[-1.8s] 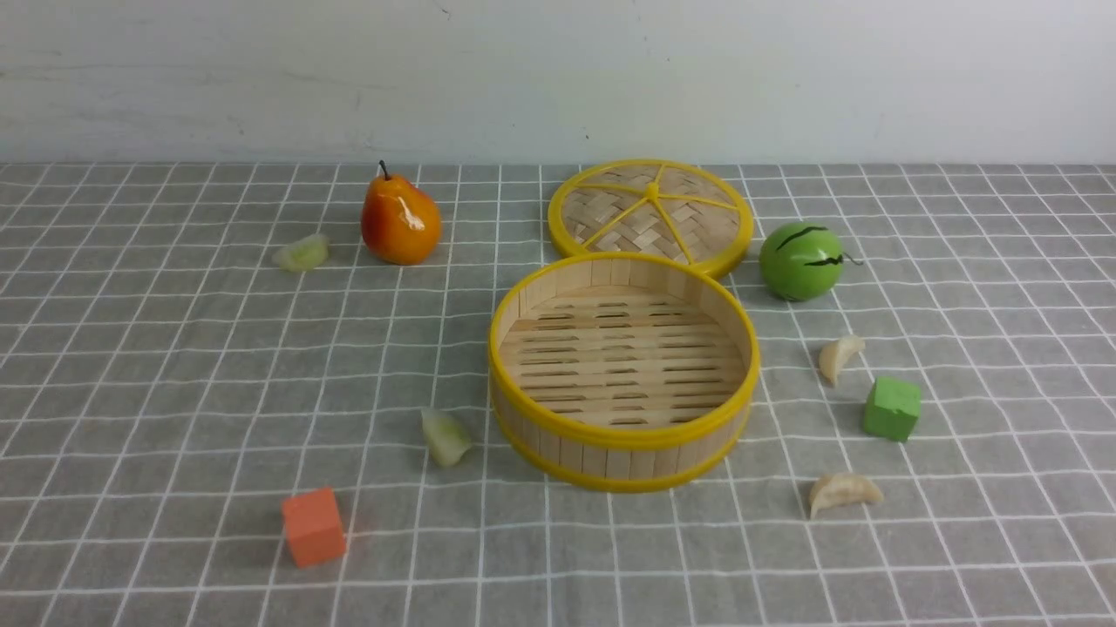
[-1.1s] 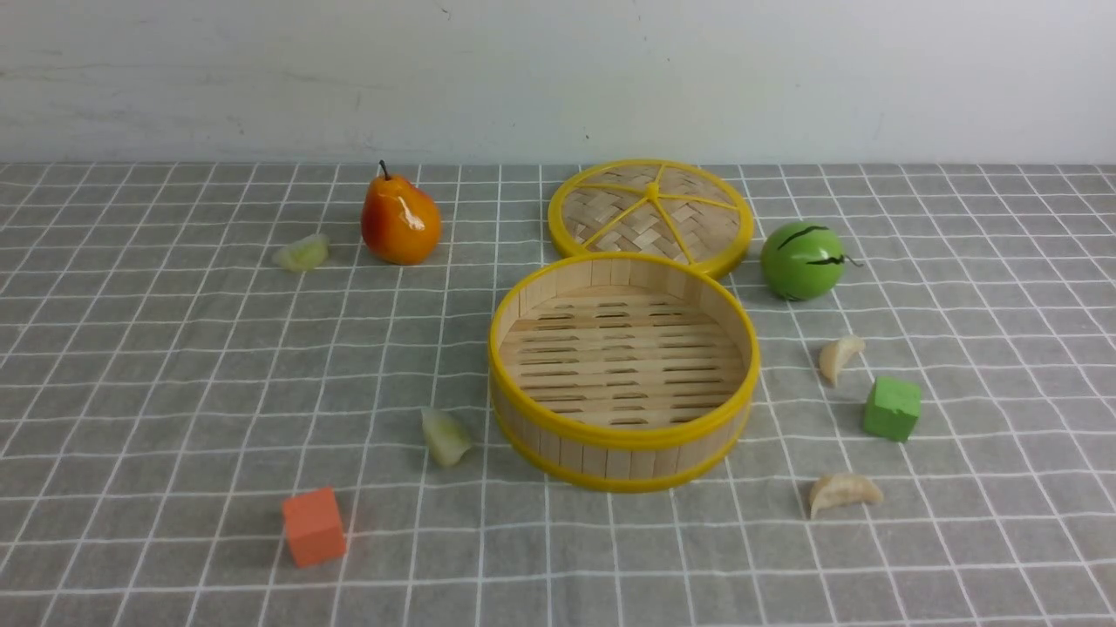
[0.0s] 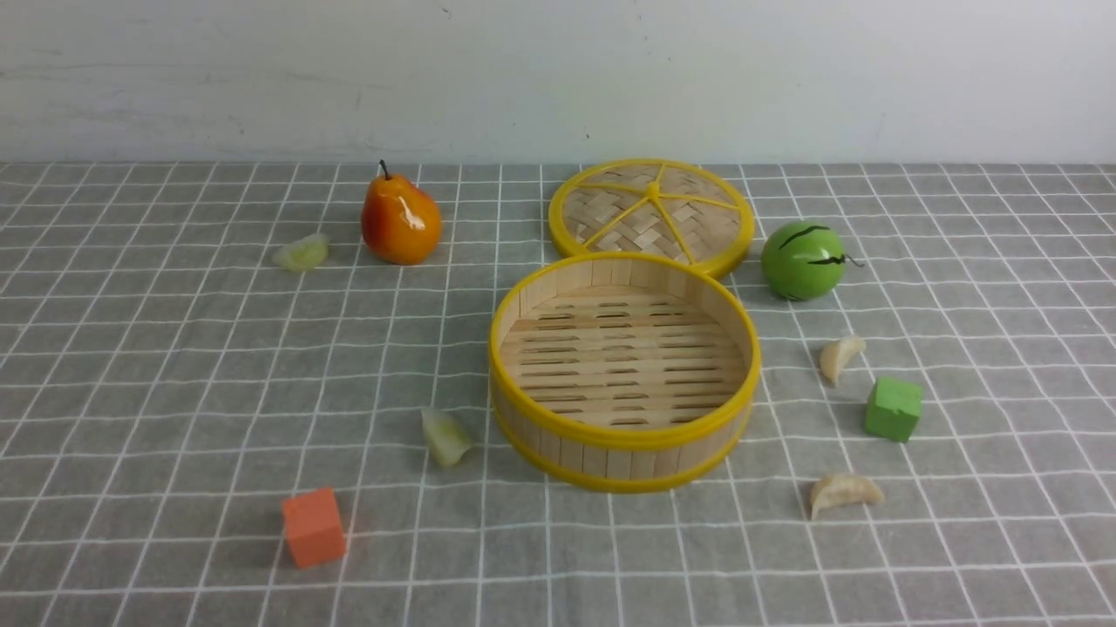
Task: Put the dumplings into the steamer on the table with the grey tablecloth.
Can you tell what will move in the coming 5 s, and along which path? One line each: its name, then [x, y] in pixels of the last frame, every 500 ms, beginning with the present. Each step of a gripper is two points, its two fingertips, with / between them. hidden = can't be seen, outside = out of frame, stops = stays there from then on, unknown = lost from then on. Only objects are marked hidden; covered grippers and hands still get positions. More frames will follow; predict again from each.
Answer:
pale green dumpling: [302, 254] [302, 254] [302, 254] [302, 254] [302, 254] [302, 254] [302, 254] [331, 193] [532, 290] [576, 324] [571, 331]
robot's left gripper: outside outside outside [176, 213]/[176, 213] [299, 207]/[333, 204] [269, 192]/[329, 187] [296, 249]/[337, 248] [310, 194]/[332, 192] [610, 270]/[635, 270] [563, 321]/[615, 323] [434, 113]/[513, 115]
robot's right gripper: outside outside outside outside [1012, 507]/[1015, 506] [1004, 496]/[1007, 495] [1016, 528]/[1018, 527] [1008, 524]/[1011, 523] [1023, 512]/[1026, 512] [1018, 482]/[1022, 481] [1014, 484]/[1019, 483]

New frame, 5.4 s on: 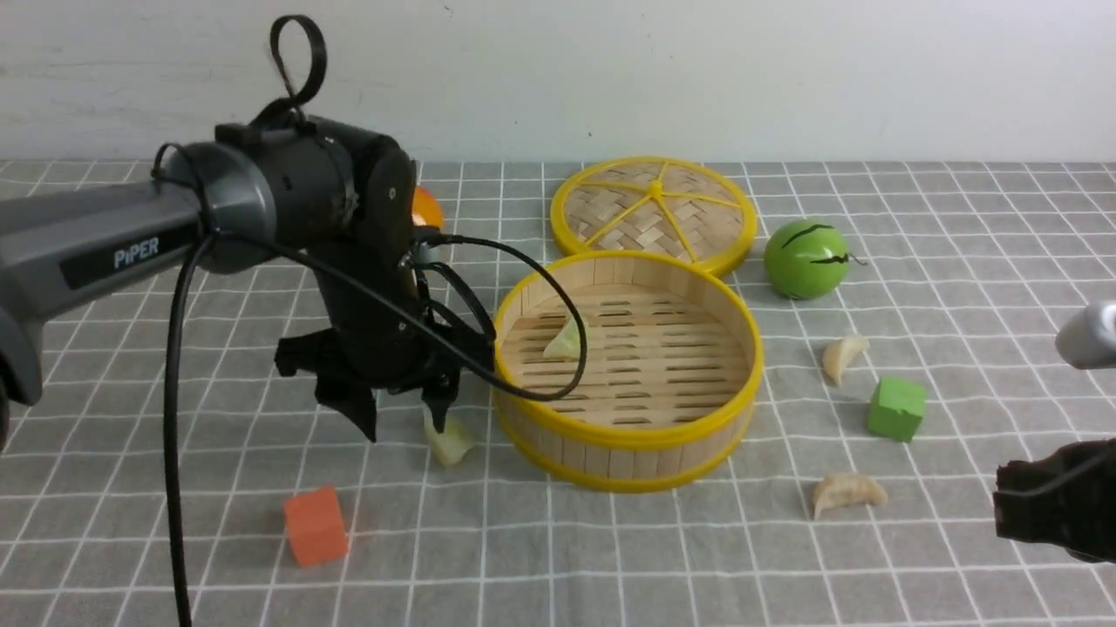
pale green dumpling: [446, 437] [494, 374] [542, 310] [576, 388] stops
beige dumpling: [840, 359] [840, 359] [840, 359] [840, 359] [840, 359] [839, 358] [835, 355] hidden hidden [671, 333] [671, 333]
robot's left gripper: [384, 421]/[446, 418] [422, 446]/[454, 443] [537, 289]/[568, 289] [574, 388]/[610, 394] [513, 235]/[577, 244] [206, 301]/[237, 309] outside outside outside outside outside
robot's right gripper: [1003, 485]/[1008, 484] [1001, 485]/[1008, 484] [1000, 483]/[1009, 482] [997, 484]/[1007, 483] [911, 386]/[972, 382] [803, 322]/[860, 332] [813, 358]/[830, 359] [778, 271]/[795, 270] [659, 346]/[689, 340] [760, 403]/[810, 363] [799, 502]/[844, 465]

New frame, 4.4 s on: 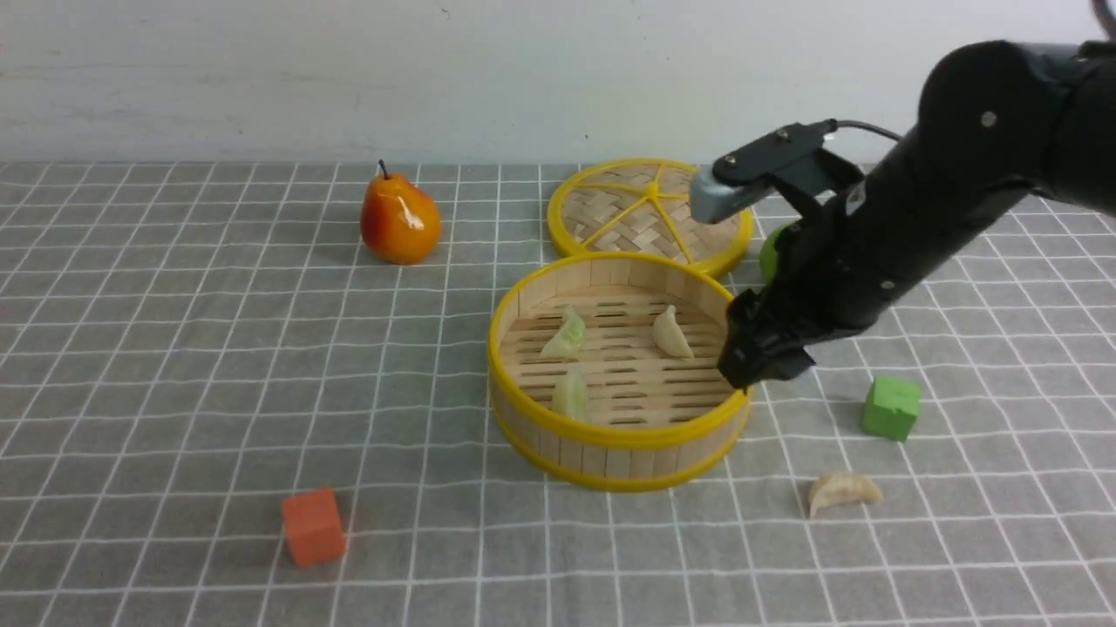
beige dumpling: [846, 493] [846, 493] [872, 545] [872, 552] [874, 542] [876, 528] [858, 486] [827, 425] [737, 391] [660, 384] [662, 389]
robot's right gripper: [734, 378]/[787, 341] [793, 479]/[838, 438] [821, 531]/[852, 517] [836, 533]/[887, 512] [844, 563]/[902, 561] [871, 527]/[878, 526] [861, 503]/[883, 498] [855, 522]/[878, 515] [666, 340]/[686, 330] [680, 306]/[723, 289] [952, 286]/[952, 286]

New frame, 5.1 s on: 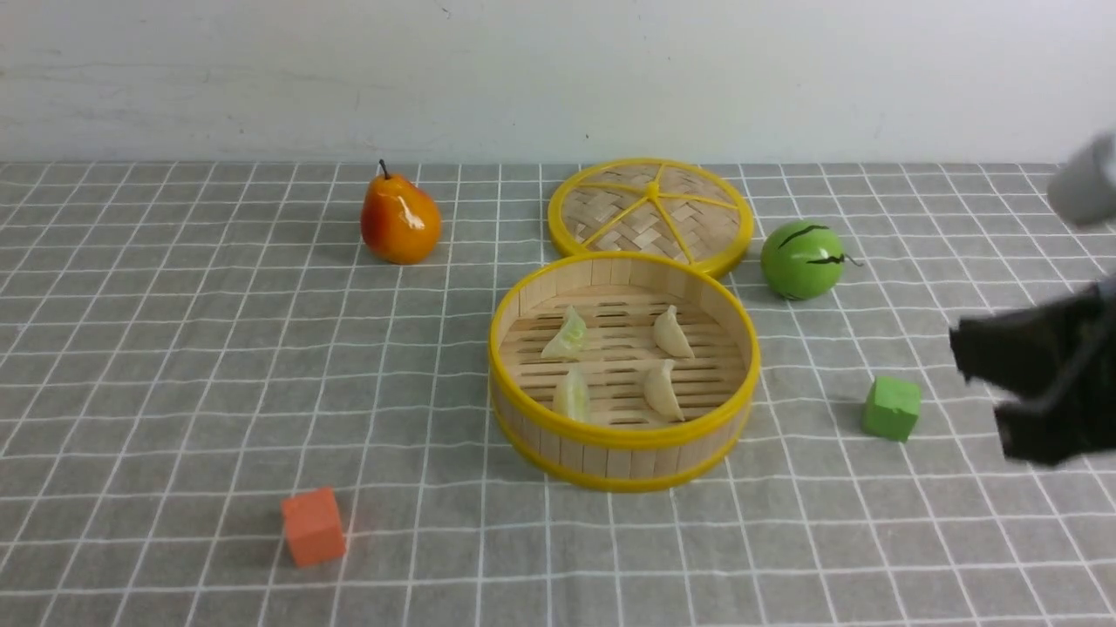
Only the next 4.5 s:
robot's right gripper: [960, 345]/[960, 345] [1007, 612]/[1007, 612] outside outside outside outside outside stops

